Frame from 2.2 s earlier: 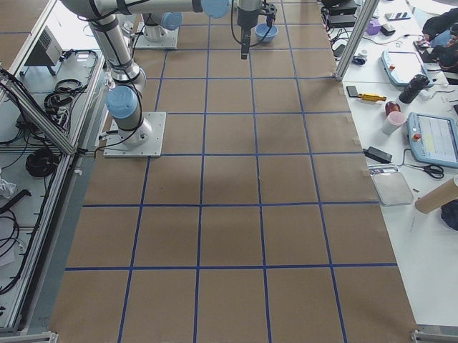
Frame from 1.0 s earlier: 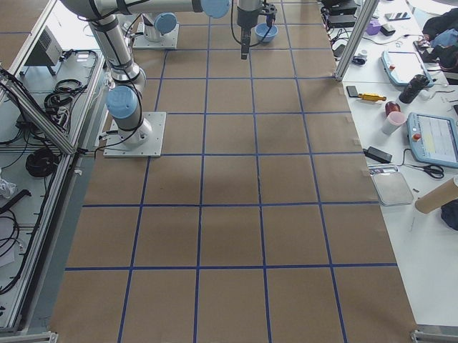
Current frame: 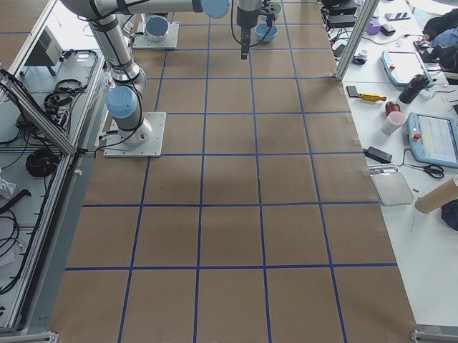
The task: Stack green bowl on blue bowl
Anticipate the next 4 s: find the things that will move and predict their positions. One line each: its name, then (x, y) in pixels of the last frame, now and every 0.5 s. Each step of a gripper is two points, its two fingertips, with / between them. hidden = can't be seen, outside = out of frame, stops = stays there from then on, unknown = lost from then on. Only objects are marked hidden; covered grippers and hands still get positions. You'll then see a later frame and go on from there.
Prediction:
green bowl: (271, 10) (269, 21) (268, 25) (267, 28) stops
right gripper: (264, 9)/(262, 8) (261, 20)/(259, 19) (261, 21)/(258, 20) (260, 21)/(257, 20) (260, 21)/(255, 19) outside outside outside outside

